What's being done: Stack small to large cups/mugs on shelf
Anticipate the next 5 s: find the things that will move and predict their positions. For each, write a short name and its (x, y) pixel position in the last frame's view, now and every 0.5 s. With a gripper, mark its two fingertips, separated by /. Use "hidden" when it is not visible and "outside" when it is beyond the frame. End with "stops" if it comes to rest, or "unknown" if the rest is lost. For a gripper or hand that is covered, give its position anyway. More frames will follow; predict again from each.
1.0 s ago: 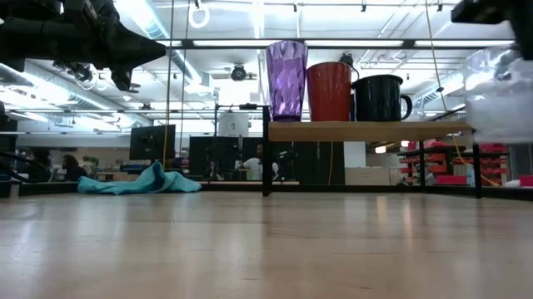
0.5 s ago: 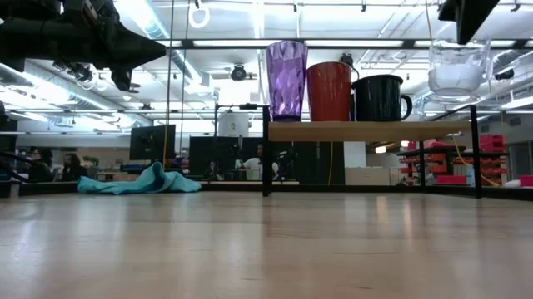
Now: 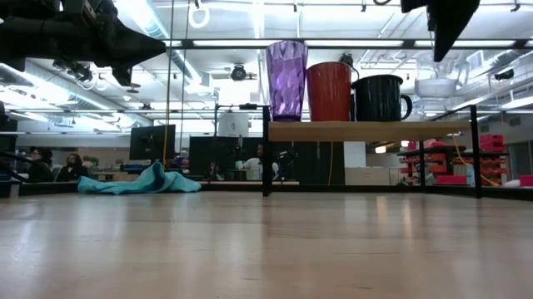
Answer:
clear glass mug: (438, 77) (436, 95) (434, 101) stops
robot's right gripper: (439, 61)/(439, 62) (434, 79)/(434, 79) (429, 86)/(429, 86) (428, 87)/(427, 86) (425, 73)/(425, 73) (389, 34)/(389, 44) (383, 36)/(379, 46) (401, 56)/(399, 61) (401, 67)/(400, 69) stops

